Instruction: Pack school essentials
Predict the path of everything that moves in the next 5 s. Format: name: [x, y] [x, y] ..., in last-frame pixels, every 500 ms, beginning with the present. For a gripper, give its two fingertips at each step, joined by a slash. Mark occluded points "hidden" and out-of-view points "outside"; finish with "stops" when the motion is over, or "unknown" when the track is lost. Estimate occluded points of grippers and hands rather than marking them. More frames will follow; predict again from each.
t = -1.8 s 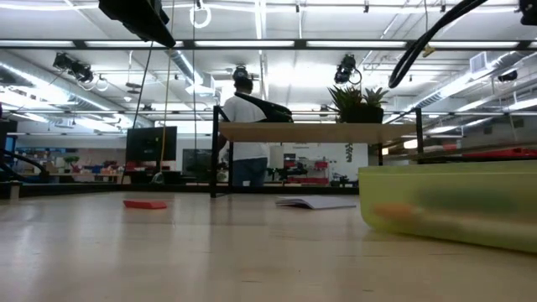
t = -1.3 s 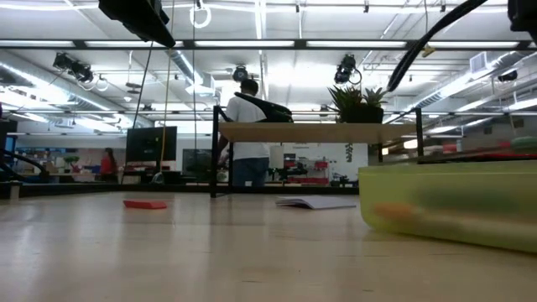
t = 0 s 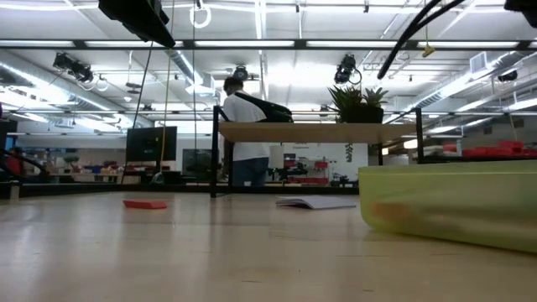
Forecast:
red eraser: [145, 205] [145, 205] [145, 205] [145, 205] [145, 205] [145, 205] [180, 170] [214, 136] [248, 102] [334, 50] [376, 72]
robot's left gripper: [173, 46]/[172, 45] [173, 46]/[172, 45] [174, 45]/[173, 44] [150, 100]/[146, 98] [143, 150]/[120, 148] [154, 197]/[129, 201] [148, 214]/[128, 218] [150, 206]/[146, 206] [251, 104]/[248, 102] [342, 51]/[342, 47] [389, 15]/[390, 8]
robot's right gripper: outside outside outside [415, 113]/[431, 122] [363, 78]/[373, 87] [369, 78]/[379, 86] [371, 77]/[381, 85] [383, 61]/[392, 69] [384, 3]/[393, 14] outside outside

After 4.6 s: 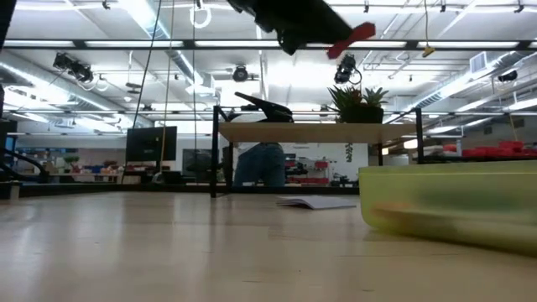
red eraser: [351, 40] [382, 80] [413, 120] [433, 164] [415, 203] [411, 208] stops
robot's left gripper: [349, 42]/[349, 37] [409, 4]/outside [443, 95]/[447, 90] [436, 154]/[440, 154] [431, 160]/[440, 163] [400, 118]/[406, 112] [323, 169]/[322, 170] [301, 176]/[308, 176] [291, 175]/[316, 171] [289, 180]/[272, 195] [306, 182]/[284, 204]

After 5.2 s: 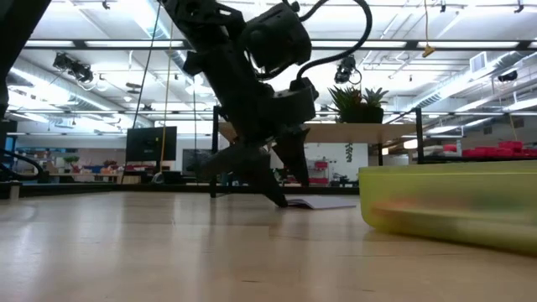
small white notepad: [316, 202] [316, 202] [321, 202] [321, 202] [325, 188] [352, 141] [414, 46] [474, 73] [509, 124] [522, 134] [514, 149]
robot's left gripper: [307, 186]/[285, 207] [300, 199]/[290, 209] [294, 205]/[293, 206] [295, 203]/[295, 203] [302, 180]/[302, 180] [322, 136]/[322, 136] [363, 47]/[363, 47] [413, 70]/[413, 70] [455, 130]/[455, 130] [507, 96]/[507, 96] [474, 126]/[471, 132]
robot's right gripper: outside outside outside outside outside outside outside/[439, 3] outside/[429, 1] outside outside outside

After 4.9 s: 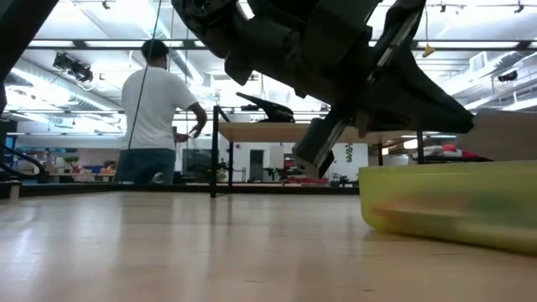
small white notepad: [516, 140] [506, 185] stops
robot's left gripper: [476, 124]/[474, 127] [473, 129]/[458, 153] [470, 39]/[463, 52] outside outside outside outside outside outside outside outside
robot's right gripper: outside outside outside outside outside outside outside [431, 26]/[432, 26] outside outside outside

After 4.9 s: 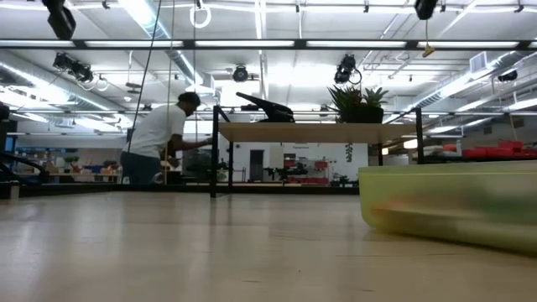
robot's left gripper: outside [126, 7]/[126, 6] [140, 34]/[140, 34] [140, 37]/[140, 36] [141, 42]/[140, 40] [142, 72]/[142, 72] [141, 78]/[141, 75] [141, 78]/[140, 77] [142, 72]/[141, 71] stops
robot's right gripper: outside outside [402, 8]/[402, 8] [401, 34]/[401, 34] [400, 68]/[400, 68] [400, 77]/[400, 77] [420, 107]/[420, 108] [425, 137]/[424, 137] stops

